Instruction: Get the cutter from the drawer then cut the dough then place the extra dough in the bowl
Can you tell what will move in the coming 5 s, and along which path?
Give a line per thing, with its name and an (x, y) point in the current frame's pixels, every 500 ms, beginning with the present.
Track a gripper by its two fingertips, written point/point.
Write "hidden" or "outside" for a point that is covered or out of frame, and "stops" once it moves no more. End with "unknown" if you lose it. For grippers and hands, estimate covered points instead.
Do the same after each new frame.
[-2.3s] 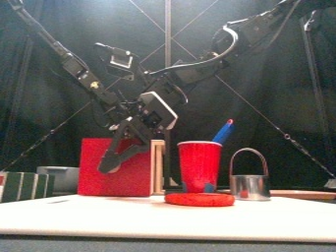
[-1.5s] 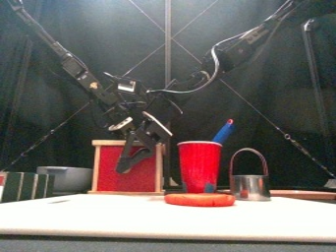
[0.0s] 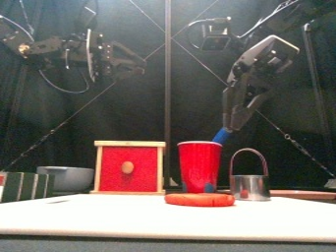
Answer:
round metal cutter with handle: (250, 179) (250, 179) (250, 179) (243, 171) (215, 148) (202, 159) (197, 163) (198, 166) (199, 167) (197, 169) (196, 169)
left gripper: (144, 72)/(145, 63) (141, 69)/(142, 63) (139, 70)/(138, 65) (136, 84)/(135, 81) (132, 102)/(130, 99) (130, 105)/(128, 102) (129, 108)/(127, 105) (127, 110)/(126, 106) (126, 111)/(125, 108) (126, 114)/(124, 110) (126, 117)/(125, 114)
right gripper: (235, 130)/(227, 131) (245, 148)/(236, 149) (253, 161)/(243, 162) (243, 154)/(238, 154) (216, 129)/(212, 130) (204, 139)/(201, 139) (198, 143)/(195, 143) (199, 145)/(196, 144) (199, 147)/(196, 146) (196, 149)/(194, 148) (192, 152)/(189, 150)

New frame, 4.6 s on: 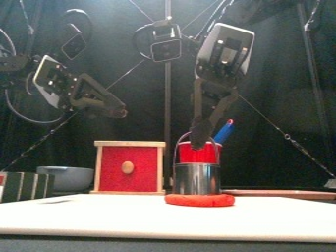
left gripper: (126, 114)/(124, 111) (127, 118)/(125, 115) (141, 114)/(140, 111) (156, 111)/(154, 107) (168, 120)/(166, 116) (178, 139)/(176, 136) (183, 150)/(181, 148) (184, 154)/(182, 152) (185, 159)/(183, 156) (184, 161)/(182, 158) (184, 166)/(183, 163)
right gripper: (196, 149)/(194, 148) (191, 153)/(188, 151) (197, 140)/(195, 137) (204, 127)/(201, 124) (206, 132)/(203, 129) (205, 144)/(202, 141) (203, 149)/(201, 146) (200, 152)/(198, 149) (197, 155)/(195, 152) (197, 157)/(194, 155) (198, 164)/(195, 161)

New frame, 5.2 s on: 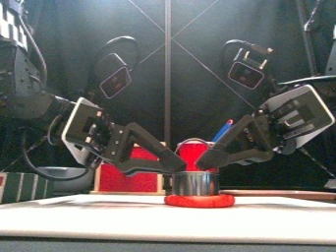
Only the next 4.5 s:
left gripper: (185, 168)/(183, 166) (187, 170)/(185, 168) (187, 170)/(185, 167) (186, 169)/(184, 167) (196, 157)/(193, 153) (181, 140)/(179, 136) (161, 153)/(161, 149) (162, 180)/(163, 176) (167, 191)/(170, 186) (169, 194)/(171, 190)
right gripper: (198, 167)/(196, 165) (196, 174)/(195, 172) (196, 174)/(195, 172) (196, 173)/(195, 170) (192, 167)/(189, 163) (187, 155)/(184, 151) (192, 156)/(189, 153) (194, 156)/(190, 153) (187, 150)/(183, 147) (185, 153)/(182, 149)

